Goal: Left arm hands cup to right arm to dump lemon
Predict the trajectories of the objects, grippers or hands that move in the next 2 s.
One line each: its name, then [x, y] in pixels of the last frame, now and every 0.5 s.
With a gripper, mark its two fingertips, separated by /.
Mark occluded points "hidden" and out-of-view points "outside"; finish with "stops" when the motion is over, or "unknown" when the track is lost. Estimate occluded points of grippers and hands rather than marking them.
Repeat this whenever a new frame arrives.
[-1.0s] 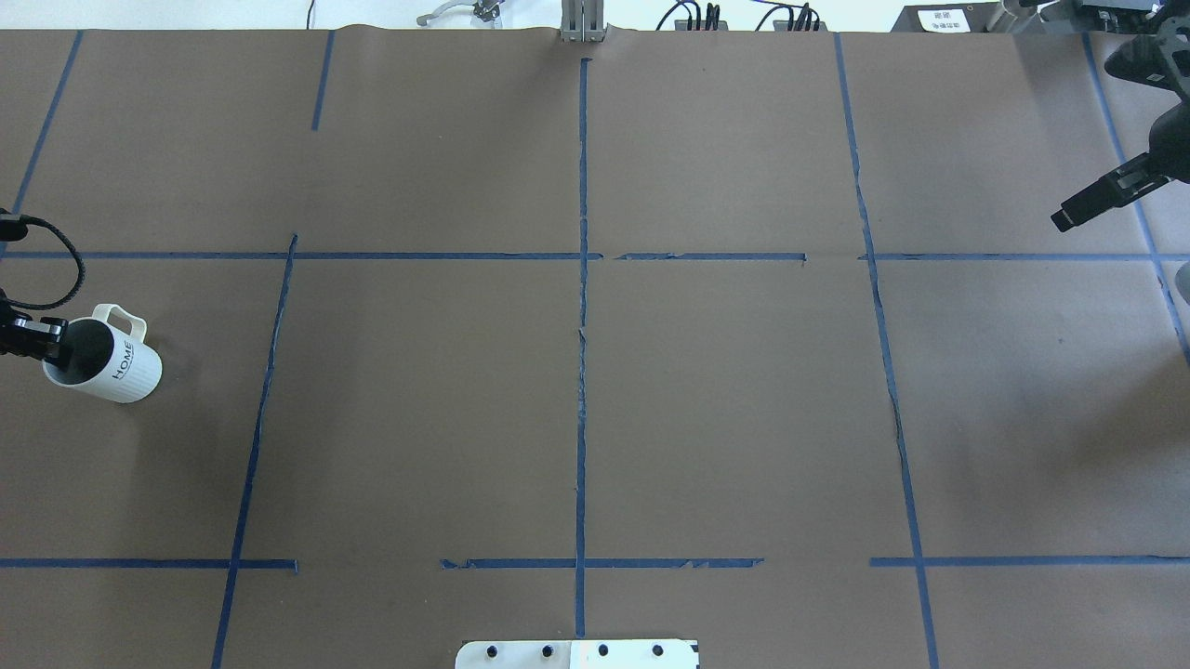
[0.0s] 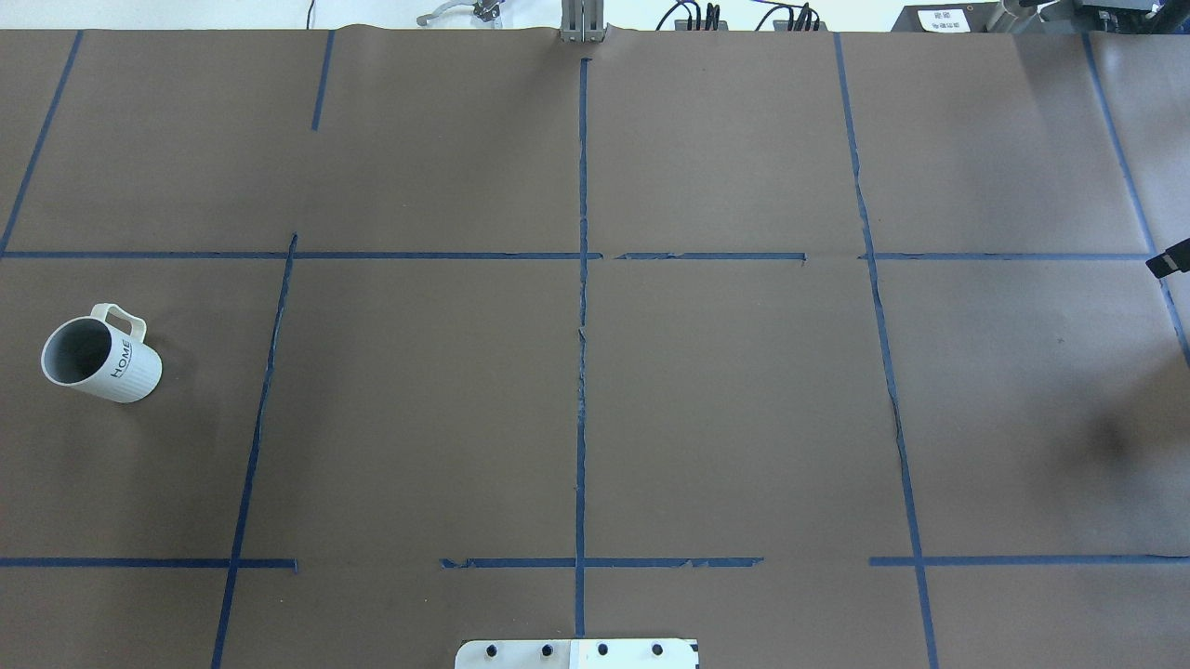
robot's right gripper: [1150, 271]/outside outside outside outside outside

